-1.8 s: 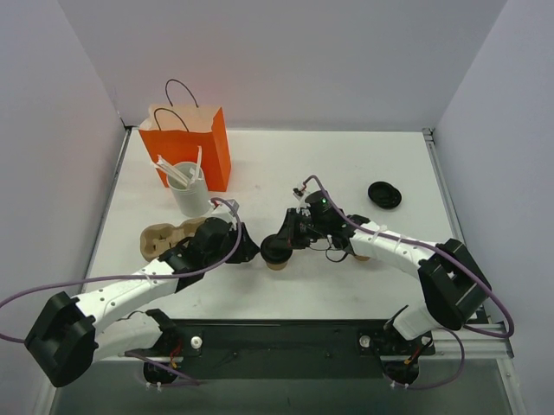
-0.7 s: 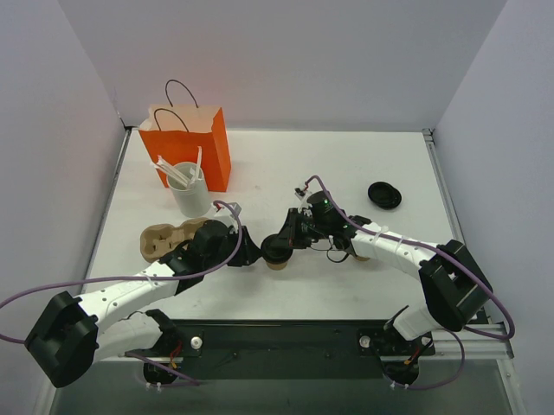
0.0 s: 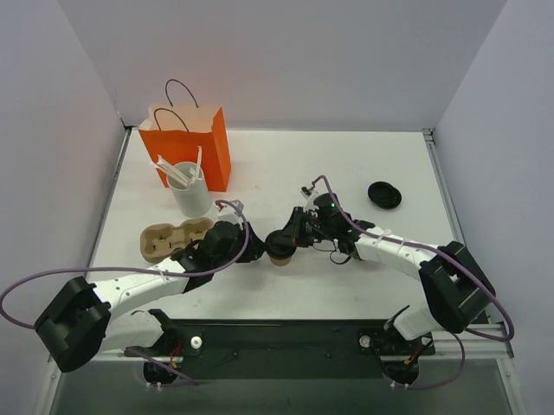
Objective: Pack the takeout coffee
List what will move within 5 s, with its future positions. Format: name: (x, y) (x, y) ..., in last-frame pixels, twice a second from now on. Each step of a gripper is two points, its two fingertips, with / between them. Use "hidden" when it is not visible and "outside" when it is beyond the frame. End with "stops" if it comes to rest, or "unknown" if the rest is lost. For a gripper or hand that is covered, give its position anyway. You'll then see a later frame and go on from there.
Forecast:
brown coffee cup with black lid: (280, 247) (282, 247) (283, 247) (283, 247) (285, 246) (309, 233) (337, 219) stops
robot's left gripper: (258, 248)/(266, 247) (245, 236)/(264, 237) (195, 213)/(221, 211) (184, 240)/(215, 242) (184, 237)/(215, 240) (182, 236)/(213, 240) (177, 235)/(209, 238) (164, 184)/(197, 179) (192, 128)/(220, 134) (204, 124)/(226, 129) (207, 124)/(221, 128)
robot's right gripper: (275, 243)/(275, 243) (282, 239)/(283, 239) (290, 234)/(310, 233) (276, 242)/(303, 229) (269, 247)/(293, 233) (289, 229)/(312, 221) (324, 210)/(351, 206) (324, 192)/(353, 188) (306, 226)/(334, 216) (303, 232)/(331, 221) (304, 231)/(332, 220)

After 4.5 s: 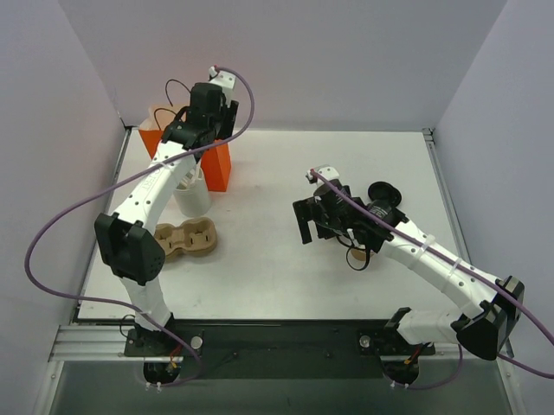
orange paper bag: (187, 149) (188, 148) (205, 159) (257, 192) (258, 208) (249, 208) (245, 208) (245, 208) (246, 209) (273, 216) (273, 216)
robot's left gripper: (204, 121)/(225, 127) (208, 125)/(221, 129) (233, 135)/(233, 135) (263, 179)/(263, 179) (257, 207)/(264, 220) (224, 195)/(243, 206) (213, 196)/(231, 201) (201, 189)/(224, 193) (224, 204)/(227, 205) (246, 200)/(246, 200) (214, 181)/(238, 189)
robot's right gripper: (303, 232)/(331, 221) (304, 231)/(333, 220) (307, 229)/(336, 219) (322, 231)/(352, 225) (333, 236)/(364, 230) (319, 230)/(348, 220) (303, 232)/(329, 220) (302, 233)/(328, 222) (304, 233)/(330, 222) (310, 235)/(336, 224) (313, 236)/(340, 225)

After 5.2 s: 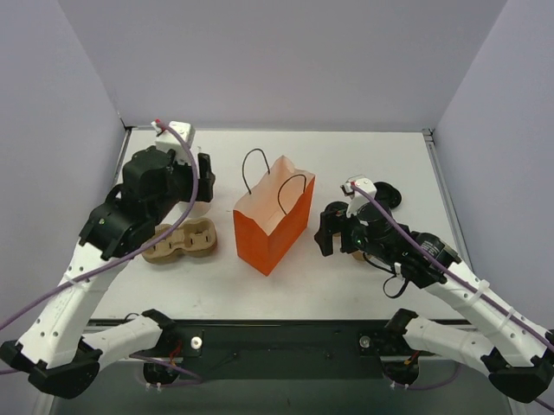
robot's left gripper: (183, 172)/(213, 177) (154, 224)/(179, 222) (168, 233)/(190, 230) (166, 236)/(187, 233) (169, 239)/(186, 236) (166, 236)/(181, 233) (165, 239)/(179, 236) (165, 241)/(180, 238) stops
robot's right gripper: (317, 237)/(344, 227) (321, 241)/(347, 232) (321, 242)/(348, 234) (322, 244)/(349, 236) stops

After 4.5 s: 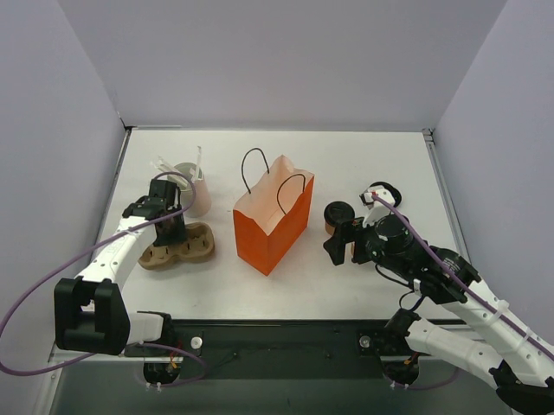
orange paper bag: (274, 215) (274, 215) (274, 215) (274, 215) (274, 215) (274, 215) (274, 215) (274, 215) (273, 215) (273, 215) (257, 225)
brown pulp cup carrier: (177, 244) (177, 245) (177, 246) (177, 244) (174, 236) (173, 228) (183, 213) (195, 207) (198, 201) (198, 195) (196, 191)
robot's left gripper: (167, 244)/(181, 241) (168, 243)/(180, 241) (165, 244)/(181, 241) (167, 246)/(180, 244) (162, 237)/(175, 234) (156, 224)/(170, 221) (169, 213)/(182, 210) (185, 210)/(195, 206) (185, 204)/(195, 200) (182, 199)/(193, 195) (178, 195)/(189, 192)
robot's right gripper: (326, 245)/(352, 237) (324, 245)/(351, 237) (324, 245)/(351, 237) (324, 246)/(350, 238) (324, 246)/(351, 238) (323, 245)/(350, 237) (340, 185)/(371, 183) (321, 198)/(342, 186) (315, 207)/(325, 188) (307, 198)/(313, 183) (300, 200)/(300, 200)

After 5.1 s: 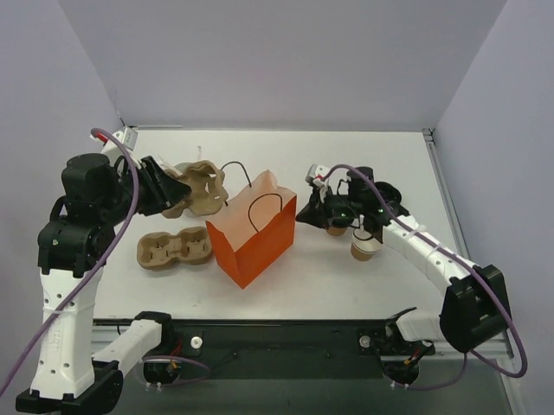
orange paper bag: (253, 228) (253, 228) (253, 228) (253, 228) (256, 227) (270, 219) (275, 217) (283, 220) stops
brown pulp cup carrier: (195, 189) (195, 190) (196, 204) (198, 213) (202, 212) (229, 243) (234, 254) stops
robot's left gripper: (177, 192)/(188, 188) (177, 193)/(188, 190) (177, 206)/(188, 202) (183, 214)/(193, 211) (186, 210)/(195, 206) (194, 201)/(198, 198) (184, 253)/(194, 245) (207, 233)/(220, 232) (228, 228)/(240, 232) (219, 260)/(230, 256) (224, 265)/(233, 261)
robot's right gripper: (296, 217)/(296, 217) (316, 213)/(325, 206) (311, 173)/(330, 166) (274, 185)/(292, 174) (284, 183)/(284, 183) (300, 190)/(300, 190) (313, 200)/(315, 200) (335, 198)/(342, 199) (342, 192)/(354, 194) (347, 186)/(361, 189) (347, 185)/(362, 188)

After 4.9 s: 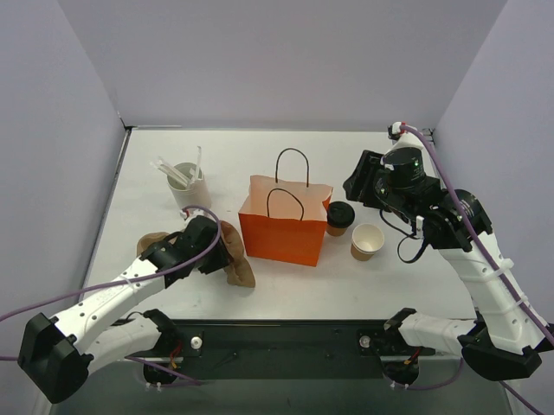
brown pulp cup carrier: (234, 254) (234, 252) (227, 235) (230, 210) (236, 207) (235, 213) (235, 214) (243, 188) (262, 161) (277, 168) (279, 170)
robot's left gripper: (224, 264)/(233, 260) (230, 266)/(230, 266) (214, 250)/(214, 250) (211, 226)/(211, 226) (216, 225)/(216, 225) (215, 234)/(215, 234) (215, 233)/(216, 233) (184, 221)/(200, 222) (193, 201)/(213, 200) (220, 204)/(238, 203) (224, 189)/(242, 189)
robot's right gripper: (347, 185)/(362, 188) (347, 185)/(362, 187) (324, 180)/(341, 178) (271, 190)/(288, 167) (233, 238)/(239, 203) (233, 231)/(237, 197) (233, 224)/(234, 209) (235, 206)/(241, 190) (258, 154)/(277, 141) (287, 156)/(308, 150) (298, 157)/(320, 151)

